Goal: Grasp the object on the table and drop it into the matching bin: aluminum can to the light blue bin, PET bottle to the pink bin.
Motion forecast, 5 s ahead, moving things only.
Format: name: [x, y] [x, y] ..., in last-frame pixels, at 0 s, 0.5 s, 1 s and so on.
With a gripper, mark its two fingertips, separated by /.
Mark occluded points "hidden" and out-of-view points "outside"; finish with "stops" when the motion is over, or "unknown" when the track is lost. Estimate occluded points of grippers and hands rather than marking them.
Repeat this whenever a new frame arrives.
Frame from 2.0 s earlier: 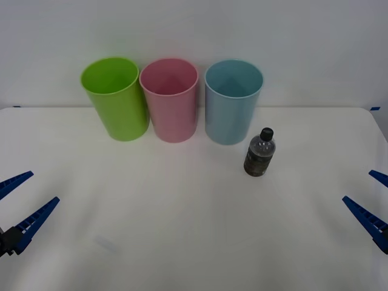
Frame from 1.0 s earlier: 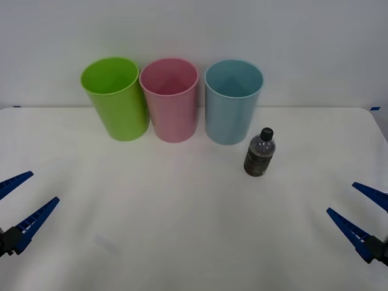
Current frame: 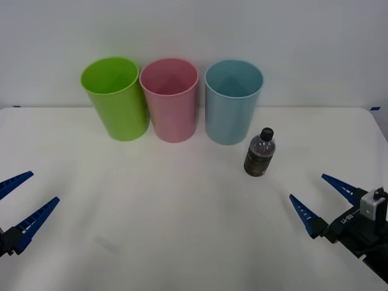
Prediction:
PET bottle with black cap: [260, 153] [260, 153] [260, 153] [260, 153] [260, 153] [259, 154] [256, 155] [252, 157] [250, 155] [247, 140] [232, 99]
robot's right gripper: [293, 194]/[323, 176] [277, 184]/[305, 169] [258, 171]/[286, 157] [248, 162]/[277, 148] [238, 156]/[265, 143] [237, 156]/[263, 143] [245, 152]/[252, 148] [239, 151]/[246, 146] [236, 153]/[243, 148] [233, 137]/[240, 132] [224, 96]/[231, 92]

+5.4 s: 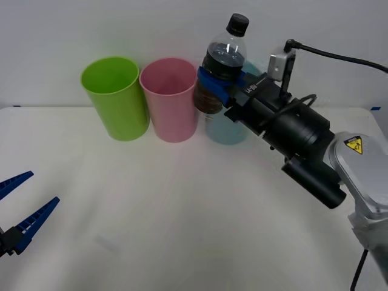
PET bottle with black cap: [220, 66] [191, 47] [172, 35] [167, 34] [166, 58] hidden hidden hidden hidden hidden hidden
robot's right gripper: [202, 64]/[210, 61] [170, 42]/[179, 40] [157, 32]/[166, 31] [154, 30]/[163, 29] [145, 32]/[173, 28] [145, 34]/[181, 28] [165, 50]/[201, 38] [199, 81]/[233, 63] [233, 120]/[263, 98] [262, 154]/[293, 129] [281, 187]/[309, 160]

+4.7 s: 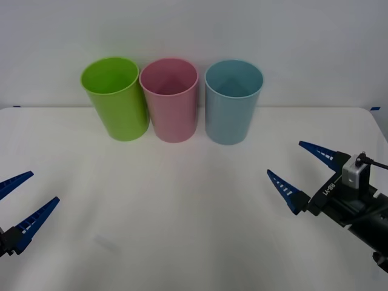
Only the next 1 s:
robot's right gripper: [271, 170]/[300, 144] [289, 198]/[316, 171] [301, 219]/[329, 193]

